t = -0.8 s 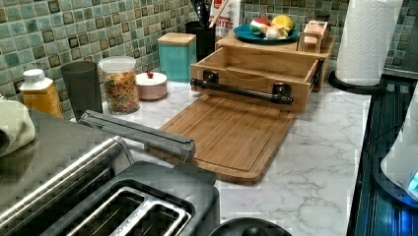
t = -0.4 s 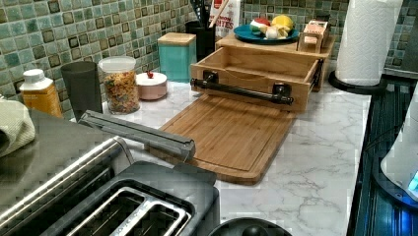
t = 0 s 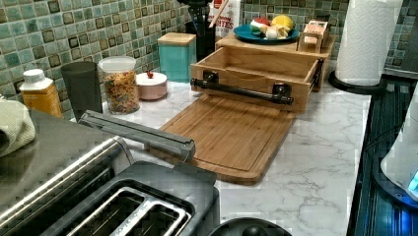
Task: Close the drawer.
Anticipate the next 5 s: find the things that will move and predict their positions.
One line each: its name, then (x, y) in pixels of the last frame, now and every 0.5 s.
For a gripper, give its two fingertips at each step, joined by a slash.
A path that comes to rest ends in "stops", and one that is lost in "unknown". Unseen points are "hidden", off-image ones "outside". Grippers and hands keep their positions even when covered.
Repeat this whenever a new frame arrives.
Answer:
wooden drawer with black handle: (256, 77) (256, 77) (256, 77) (256, 77) (256, 77) (257, 75) (262, 71) (266, 65) (271, 60) stops
black robot gripper: (202, 41)/(205, 40) (205, 61)/(209, 59) (209, 80)/(213, 78) (209, 98)/(213, 96) (216, 105)/(221, 103) (227, 102)/(232, 101) (235, 94)/(239, 93) (243, 86)/(247, 85) (250, 78)/(254, 77) (253, 75)/(257, 74) (253, 75)/(257, 74)

